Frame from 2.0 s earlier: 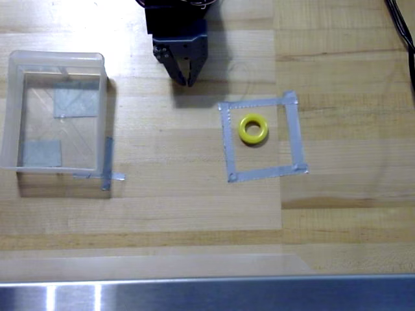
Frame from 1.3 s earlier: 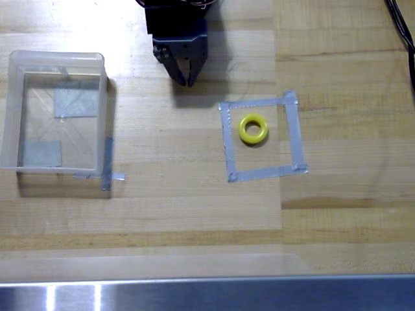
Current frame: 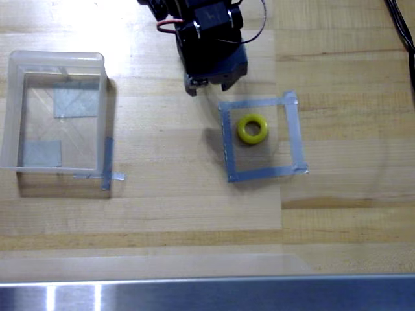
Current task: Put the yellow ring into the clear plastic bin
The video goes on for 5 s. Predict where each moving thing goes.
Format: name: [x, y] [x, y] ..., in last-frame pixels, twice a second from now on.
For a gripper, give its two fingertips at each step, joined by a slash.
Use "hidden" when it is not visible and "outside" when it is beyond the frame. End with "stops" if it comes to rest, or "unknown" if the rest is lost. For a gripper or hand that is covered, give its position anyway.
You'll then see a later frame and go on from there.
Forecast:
yellow ring: [253, 129] [253, 129] [253, 129] [251, 128] [247, 126] [243, 123] [250, 120] [182, 119] [81, 100] [52, 109] [53, 115]
gripper: [220, 90]/[201, 93] [258, 125]/[238, 128] [247, 131]/[228, 133] [247, 130]/[228, 131] [242, 122]/[224, 124] [240, 123]/[230, 124] [239, 122]/[236, 123] [164, 127]/[160, 126] [67, 93]/[63, 91] [49, 112]/[46, 110] [52, 123]/[49, 121]

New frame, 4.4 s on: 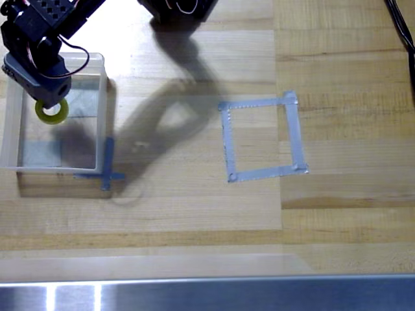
yellow ring: [52, 108] [53, 114] [54, 120] [55, 124] stops
gripper: [48, 108]/[45, 106] [55, 121]/[53, 119] [50, 125]/[46, 122] [50, 123]/[37, 113] [104, 129]/[87, 123] [175, 101]/[158, 98] [179, 92]/[163, 90] [180, 90]/[170, 88] [181, 84]/[180, 83] stops

